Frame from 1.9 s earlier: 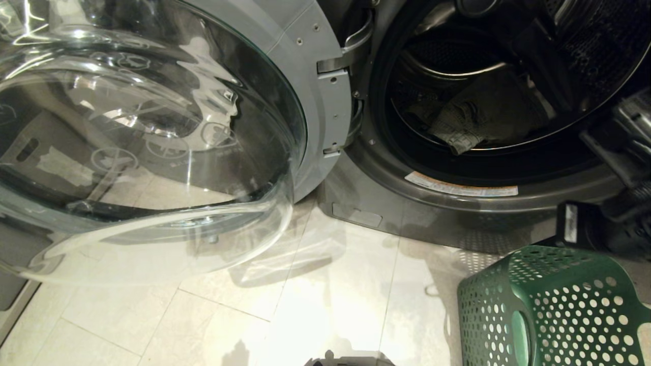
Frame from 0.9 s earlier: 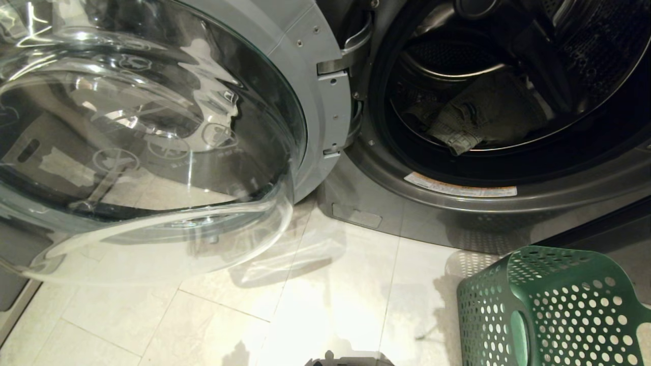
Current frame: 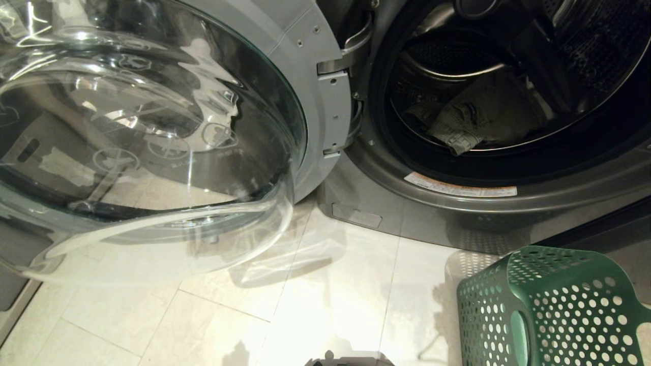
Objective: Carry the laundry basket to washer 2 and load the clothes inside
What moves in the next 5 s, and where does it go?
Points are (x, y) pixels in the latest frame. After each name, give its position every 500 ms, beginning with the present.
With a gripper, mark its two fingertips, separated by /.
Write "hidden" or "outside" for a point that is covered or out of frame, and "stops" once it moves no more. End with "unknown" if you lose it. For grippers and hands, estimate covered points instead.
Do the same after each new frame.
round washer door with glass window: (137, 117) (137, 117) (137, 117) (137, 117) (138, 118) (147, 122) (158, 128) (181, 144) (200, 160) (213, 175) (226, 191)

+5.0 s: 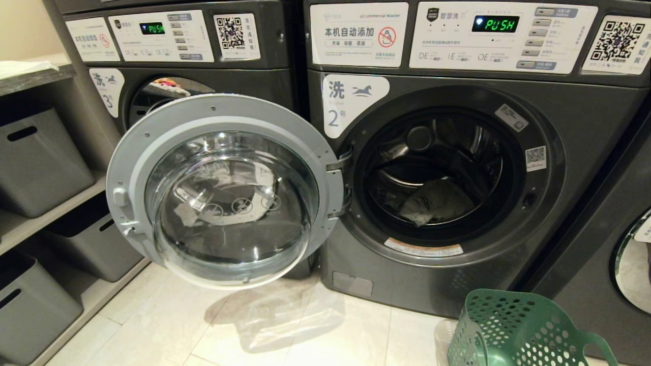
round washer door with glass window: (226, 191) (227, 192) (228, 193) (181, 208) (135, 224) (110, 232) (110, 232) (110, 232) (110, 232) (110, 232) (114, 226)
robot's left gripper: outside outside outside outside outside outside outside outside outside outside/(1, 13) outside

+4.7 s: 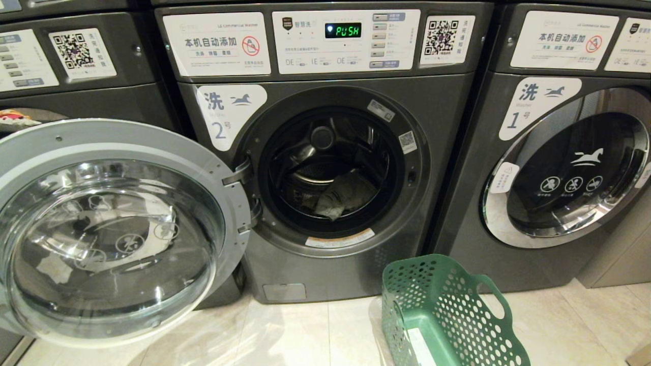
round washer door with glass window: (110, 232) (116, 224) (122, 216) (127, 208) (129, 204) (129, 204) (129, 204) (128, 205) (125, 211) (131, 222) (177, 229)
robot's left gripper: outside outside/(0, 22) (2, 35)/(5, 34) outside/(0, 17) outside (6, 81)/(8, 80) (17, 105)/(18, 104) (27, 116)/(29, 115) (32, 131)/(34, 130) (39, 135)/(40, 134) (80, 138)/(81, 137)

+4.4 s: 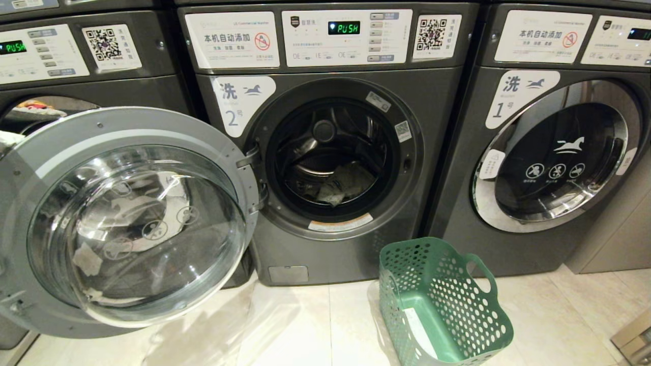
round washer door with glass window: (122, 221) (168, 228) (214, 234) (262, 237) (310, 215) (332, 194) (339, 182) (339, 174) (337, 167) (336, 162) (336, 161)
robot's left gripper: (35, 135)/(36, 133) (71, 137)/(73, 135) (121, 161)/(122, 159) (182, 180)/(183, 179) (271, 166)/(272, 165) (309, 164)/(311, 163) (279, 129)/(281, 129) (199, 85)/(200, 84) (149, 111)/(150, 110) (99, 131)/(101, 130) (92, 135)/(94, 134)
robot's right gripper: outside outside outside outside (632, 135)/(632, 136) (502, 207)/(502, 208) (429, 219)/(430, 219) (415, 205)/(416, 206) (409, 190)/(410, 190) (416, 169)/(418, 169) (420, 161)/(421, 161)

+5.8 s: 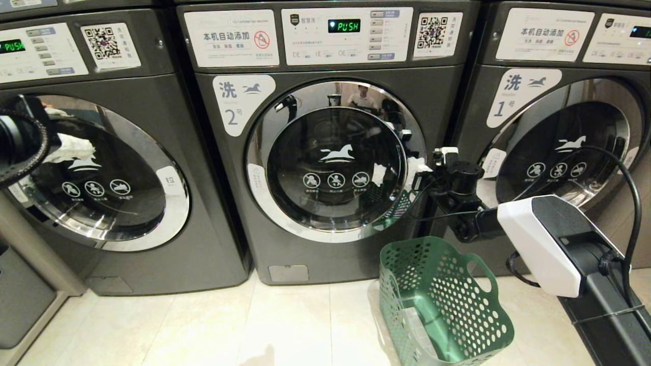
round washer door with glass window: (336, 161) (336, 157) (335, 145) (335, 128) stops
robot's left gripper: (88, 140)/(91, 139) (89, 147)/(91, 146) (84, 151)/(86, 150) (87, 154)/(90, 153) (87, 157)/(90, 156) (85, 166)/(87, 165) (74, 167)/(77, 167) (59, 169)/(62, 168) (49, 177)/(52, 176) (50, 180)/(53, 180) (54, 187)/(57, 187)
robot's right gripper: (421, 161)/(423, 161) (419, 160)/(421, 160) (420, 159)/(421, 159) (423, 149)/(425, 149) (425, 145)/(426, 145) (435, 120)/(436, 120) (434, 119)/(435, 119) (435, 121)/(437, 121) (438, 124)/(439, 124) (438, 130)/(439, 131) (442, 148)/(443, 148)

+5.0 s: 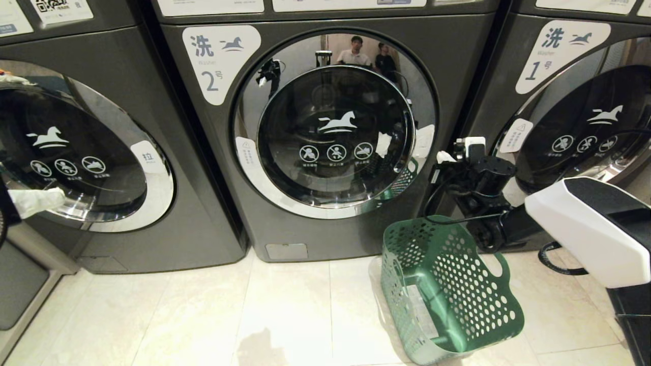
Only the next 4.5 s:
round washer door with glass window: (335, 125) (334, 108) (334, 89) (334, 71) stops
robot's left gripper: (54, 187)/(57, 187) (53, 195)/(56, 194) (49, 196)/(52, 195) (46, 203)/(48, 202) (41, 212)/(44, 211) (38, 216)/(40, 215) (40, 206)/(43, 205) (17, 227)/(20, 227) outside outside
robot's right gripper: (442, 148)/(443, 148) (452, 150)/(453, 150) (456, 133)/(457, 133) (455, 114)/(456, 114) (448, 107)/(450, 107) (445, 121)/(446, 121) (482, 122)/(484, 123) (650, 230)/outside outside outside

